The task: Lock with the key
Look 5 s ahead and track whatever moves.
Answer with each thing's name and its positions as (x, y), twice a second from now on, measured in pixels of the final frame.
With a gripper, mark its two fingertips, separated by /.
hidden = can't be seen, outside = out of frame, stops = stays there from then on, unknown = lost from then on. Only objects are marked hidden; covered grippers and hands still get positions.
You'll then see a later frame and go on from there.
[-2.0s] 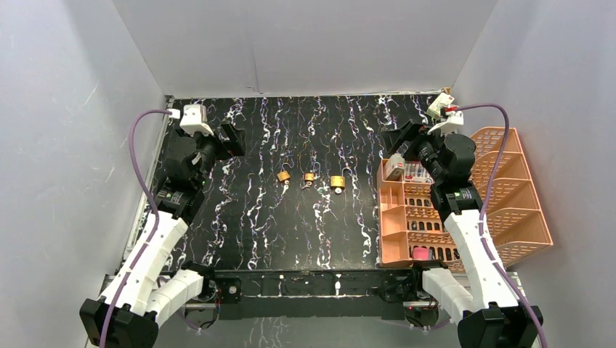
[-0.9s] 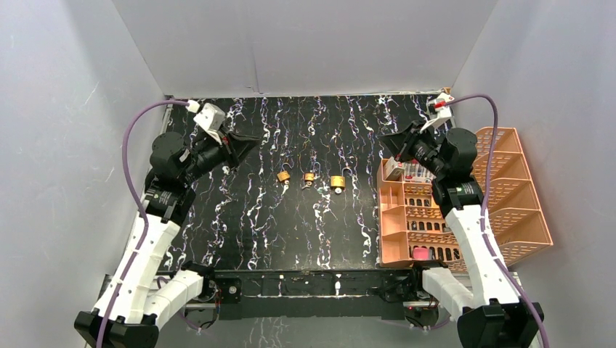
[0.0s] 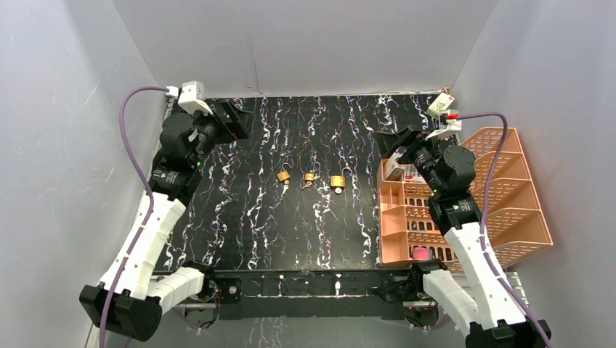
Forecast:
robot's left gripper: (227, 117)/(254, 113) (219, 122)/(249, 125) (224, 128)/(253, 128) (196, 132)/(223, 123) (197, 132)/(224, 123) (197, 132)/(225, 123) (198, 131)/(225, 122) (200, 132)/(227, 123) (201, 131)/(227, 123) (201, 132)/(228, 124) (198, 121)/(224, 111)
robot's right gripper: (374, 132)/(396, 133) (357, 128)/(380, 127) (309, 143)/(335, 136) (280, 170)/(303, 161) (274, 178)/(294, 170) (276, 179)/(290, 172) (278, 179)/(291, 172) (277, 178)/(289, 172) (275, 177)/(285, 172) (275, 177)/(284, 173) (284, 188)/(292, 183)

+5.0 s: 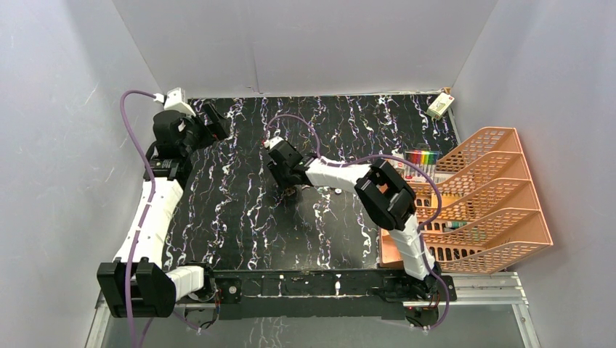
medium brass padlock: hidden hidden hidden hidden hidden (302, 199) (299, 199) (293, 195) (289, 192) (283, 192) (281, 185)
robot's left gripper: (203, 130)/(229, 120) (197, 134)/(221, 121) (235, 119)/(255, 118) (259, 137)/(264, 151) (269, 161)/(269, 187) (273, 168)/(265, 199) (274, 174)/(267, 201) (274, 175)/(268, 197) (275, 177)/(270, 192) (273, 182)/(273, 184) (274, 180)/(274, 182)
robot's right gripper: (281, 185)/(289, 180) (282, 188)/(290, 183) (288, 191)/(296, 186) (285, 195)/(292, 188) (280, 216)/(280, 207) (291, 198)/(290, 191) (289, 197)/(286, 191) (282, 191)/(279, 186) (281, 190)/(278, 185) (281, 189)/(278, 184) (288, 172)/(288, 160)

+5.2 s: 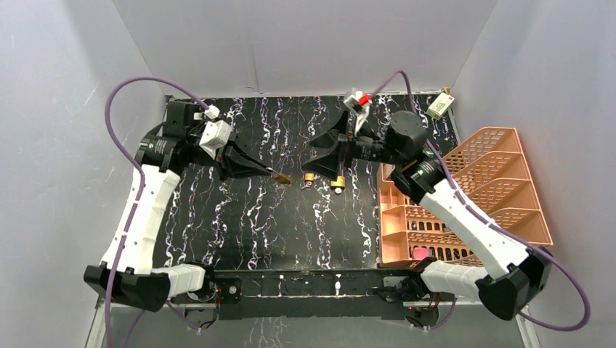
medium brass padlock: (281, 178) (284, 169) (284, 153) (284, 147) (284, 146) (281, 145) (284, 145) (285, 145) (282, 146) stops
robot's left gripper: (273, 169)/(272, 171) (276, 162)/(275, 164) (275, 144)/(274, 147) (276, 139)/(275, 141) (276, 136)/(275, 138) (275, 137)/(275, 139) (274, 136)/(274, 138) (274, 140)/(275, 141) (273, 141)/(273, 142) stops
robot's right gripper: (301, 164)/(308, 144) (295, 160)/(301, 137) (289, 171)/(293, 144) (277, 171)/(282, 143) (277, 161)/(281, 144) (278, 150)/(278, 149) (282, 149)/(282, 148) (283, 150)/(284, 149) (280, 152)/(280, 150) (278, 154)/(278, 153) (278, 157)/(278, 156)

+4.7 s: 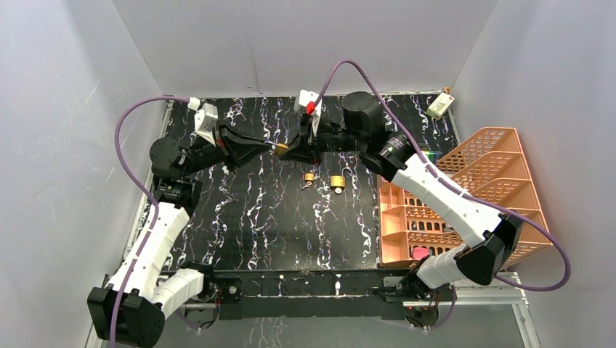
medium brass padlock: (279, 148) (279, 151) (283, 148) (286, 145) (289, 145) (291, 146) (294, 151) (297, 159) (300, 159) (303, 154) (302, 162)
robot's left gripper: (272, 143)/(272, 144) (274, 146)/(274, 148) (280, 145)/(280, 147) (285, 139)/(286, 140) (287, 141)/(288, 142) (290, 142)/(291, 143) (290, 147)/(291, 149) (292, 153)/(293, 154) (292, 151)/(294, 152) (302, 145)/(303, 146) (301, 155)/(302, 156)
robot's right gripper: (278, 156)/(278, 154) (278, 158)/(278, 157) (280, 157)/(280, 155) (284, 151)/(284, 149) (286, 152)/(286, 150) (288, 153)/(289, 152) (291, 159)/(292, 157) (295, 163)/(295, 161) (298, 160)/(298, 159) (302, 155)/(302, 154) (301, 165)/(301, 163)

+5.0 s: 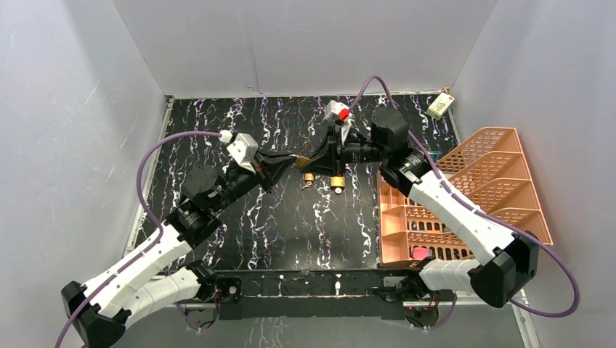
robot's left gripper: (294, 154)/(296, 155) (299, 154)/(300, 155) (306, 149)/(308, 150) (297, 147)/(299, 148) (294, 156)/(296, 157) (294, 150)/(295, 151) (296, 159)/(297, 161) (296, 159)/(297, 161) (296, 156)/(297, 158) stops
robot's right gripper: (300, 166)/(300, 165) (303, 165)/(303, 163) (307, 157)/(307, 156) (303, 156)/(303, 154) (304, 157)/(307, 138) (308, 169)/(311, 146) (314, 179)/(316, 154) (312, 175)/(313, 157) (309, 174)/(309, 161) (307, 169)/(307, 165) (308, 167)/(308, 163)

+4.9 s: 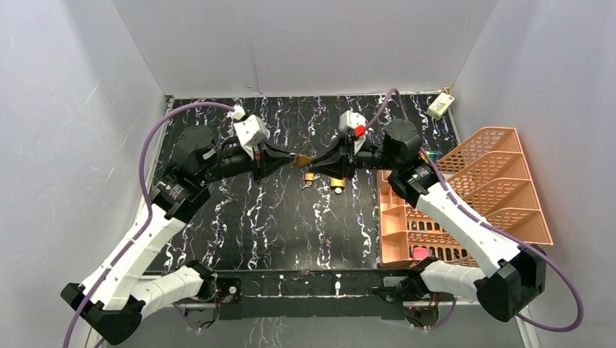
medium brass padlock: (301, 161) (289, 149) hidden hidden hidden hidden (254, 175) stops
robot's left gripper: (293, 153)/(294, 155) (284, 145)/(285, 147) (262, 160)/(264, 161) (240, 160)/(242, 160) (244, 173)/(245, 173) (245, 172)/(247, 172) (247, 169)/(249, 168) (247, 168)/(250, 168) (245, 168)/(251, 168) (242, 165)/(255, 164) (236, 147)/(264, 147)
robot's right gripper: (309, 167)/(309, 162) (316, 177)/(317, 173) (298, 175)/(300, 173) (270, 177)/(273, 176) (260, 164)/(263, 163) (260, 170)/(263, 170) (257, 169)/(260, 169) (259, 171)/(262, 171) (259, 171)/(262, 171) (261, 169)/(266, 169) (266, 170)/(276, 169)

